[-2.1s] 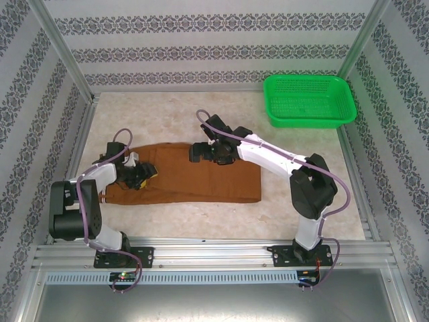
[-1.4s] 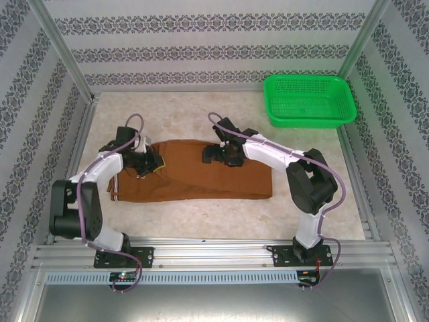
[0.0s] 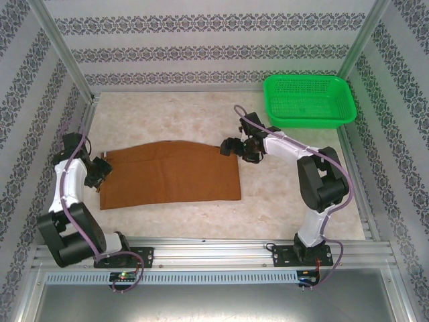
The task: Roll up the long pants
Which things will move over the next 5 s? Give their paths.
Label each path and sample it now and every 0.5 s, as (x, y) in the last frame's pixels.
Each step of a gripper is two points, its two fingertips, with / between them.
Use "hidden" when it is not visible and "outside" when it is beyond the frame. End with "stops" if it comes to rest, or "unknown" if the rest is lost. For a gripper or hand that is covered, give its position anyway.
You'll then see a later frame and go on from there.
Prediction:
brown long pants: (171, 174) (172, 174) (186, 171) (195, 169) (193, 166) (190, 164) (188, 163) (187, 161) (187, 160) (186, 160) (195, 156)
robot's left gripper: (103, 180)/(109, 173) (110, 173)/(116, 165) (123, 176)/(131, 169) (138, 167)/(138, 167) (132, 139)/(132, 139) (123, 152)/(131, 146) (126, 162)/(134, 158) (135, 155)/(135, 155) (131, 128)/(131, 128) (120, 140)/(127, 137) (153, 151)/(153, 151)
robot's right gripper: (224, 153)/(244, 159) (233, 159)/(233, 159) (252, 160)/(258, 161) (251, 160)/(257, 162) (250, 158)/(259, 161) (249, 157)/(259, 160) (249, 157)/(258, 161) (248, 157)/(258, 161) (247, 158)/(256, 161) (241, 155)/(261, 161) (246, 156)/(247, 157)

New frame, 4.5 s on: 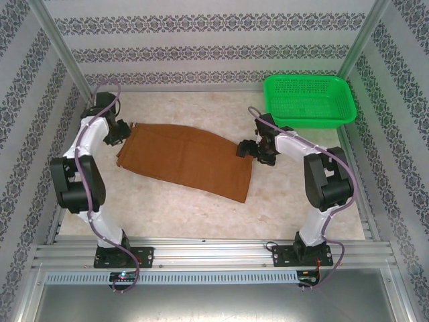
brown long pants: (186, 160) (196, 156) (207, 153) (208, 159) (208, 159) (208, 159) (208, 158) (213, 157) (219, 160) (219, 158) (218, 156)
robot's left gripper: (120, 140)/(126, 137) (153, 153)/(153, 153) (187, 127)/(187, 127) (189, 126)/(208, 126) (178, 122)/(201, 126) (198, 192)/(209, 214) (204, 201)/(211, 220) (215, 200)/(215, 200) (231, 208)/(232, 209) (234, 197)/(235, 197) (227, 194)/(228, 194)
robot's right gripper: (241, 155)/(261, 162) (246, 156)/(246, 156) (239, 192)/(241, 192) (227, 193)/(251, 191) (237, 177)/(255, 183) (250, 170)/(270, 178) (250, 173)/(269, 181) (253, 174)/(272, 183) (263, 172)/(282, 182) (276, 180)/(277, 180) (256, 180)/(256, 180)

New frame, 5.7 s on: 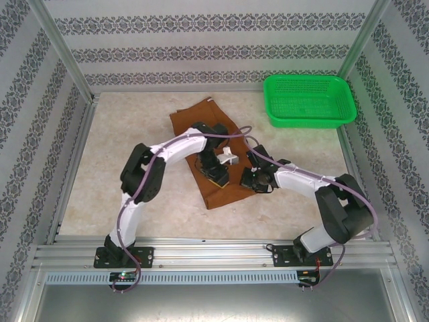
robot's left gripper: (220, 186)/(223, 187) (220, 204)/(221, 206) (215, 194)/(216, 195) (198, 178)/(215, 194) (209, 184)/(222, 204) (204, 183)/(213, 205) (209, 189)/(215, 204) (206, 180)/(216, 199) (208, 174)/(216, 193) (215, 177)/(219, 194) (220, 185)/(223, 202)

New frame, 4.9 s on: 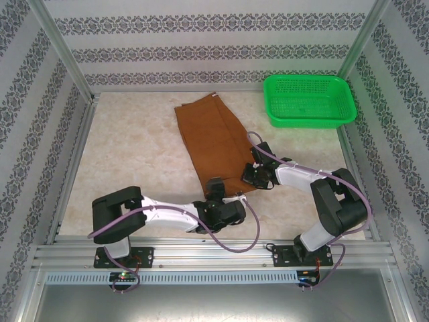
brown long pants: (217, 146) (217, 146) (217, 144) (217, 143) (217, 142) (217, 134) (217, 135) (218, 143) (217, 150) (214, 154) (215, 154)
robot's left gripper: (218, 181)/(223, 199) (221, 186)/(224, 203) (220, 185)/(224, 203) (221, 183)/(224, 202) (220, 178)/(225, 196) (225, 175)/(225, 176) (220, 174)/(220, 175) (229, 186)/(230, 187) (242, 180)/(243, 179) (239, 185)/(240, 185) (240, 188)/(240, 186)
robot's right gripper: (245, 180)/(245, 180) (245, 180)/(245, 180) (245, 179)/(245, 180) (245, 179)/(245, 179) (245, 178)/(245, 179) (250, 162)/(250, 162) (258, 155)/(267, 160) (262, 168)/(271, 173) (256, 170)/(268, 177) (252, 167)/(265, 174) (249, 169)/(263, 177)

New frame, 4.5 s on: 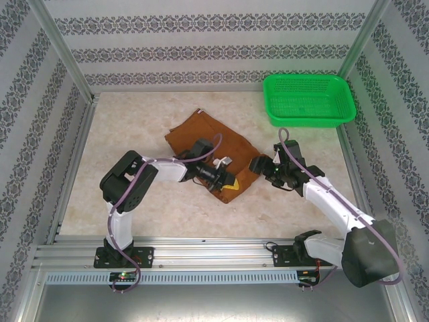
robot's left gripper: (237, 189)/(238, 188) (240, 187)/(241, 186) (233, 182)/(234, 180) (224, 179)/(227, 181) (232, 202)/(232, 202) (212, 192)/(226, 200) (215, 180)/(236, 185) (214, 189)/(225, 205) (216, 186)/(224, 203) (224, 189)/(232, 207) (231, 190)/(234, 197)
robot's right gripper: (252, 166)/(265, 174) (249, 169)/(262, 177) (245, 171)/(246, 171) (251, 182)/(252, 183) (252, 183)/(253, 184) (248, 183)/(250, 184) (248, 183)/(250, 184) (247, 182)/(248, 183) (244, 180)/(246, 181) (245, 181)/(247, 182) (254, 182)/(256, 183)

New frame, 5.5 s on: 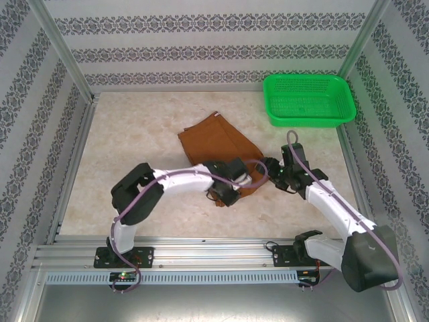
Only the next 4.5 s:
brown long pants: (223, 157) (220, 162) (216, 166) (212, 164) (208, 166) (207, 168) (206, 168) (205, 167) (204, 166) (205, 170)
robot's left gripper: (231, 198)/(232, 200) (236, 194)/(237, 193) (233, 194)/(235, 192) (222, 182)/(225, 183) (206, 173)/(213, 179) (225, 186)/(225, 186) (219, 191)/(220, 191) (214, 196)/(219, 202) (224, 189)/(231, 197) (218, 192)/(223, 204)
robot's right gripper: (259, 168)/(270, 177) (254, 164)/(268, 174) (243, 173)/(257, 182) (241, 172)/(243, 173) (240, 180)/(242, 181) (240, 181)/(242, 182) (239, 180)/(241, 181) (238, 180)/(240, 182) (237, 180)/(240, 182) (239, 186)/(241, 187)

